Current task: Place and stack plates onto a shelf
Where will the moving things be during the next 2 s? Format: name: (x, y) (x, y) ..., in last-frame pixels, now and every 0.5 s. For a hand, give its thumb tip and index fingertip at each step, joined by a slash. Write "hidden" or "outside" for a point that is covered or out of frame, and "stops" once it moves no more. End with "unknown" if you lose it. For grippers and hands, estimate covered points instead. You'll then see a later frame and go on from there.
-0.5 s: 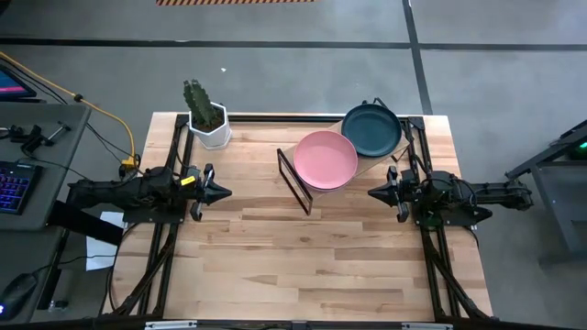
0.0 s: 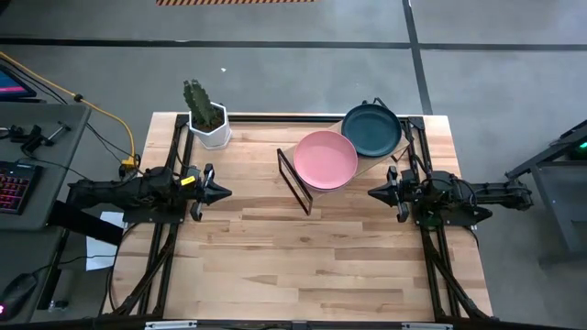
human hand: outside outside (0, 315)/(12, 303) (0, 294)/(14, 277) (0, 296)/(14, 280)

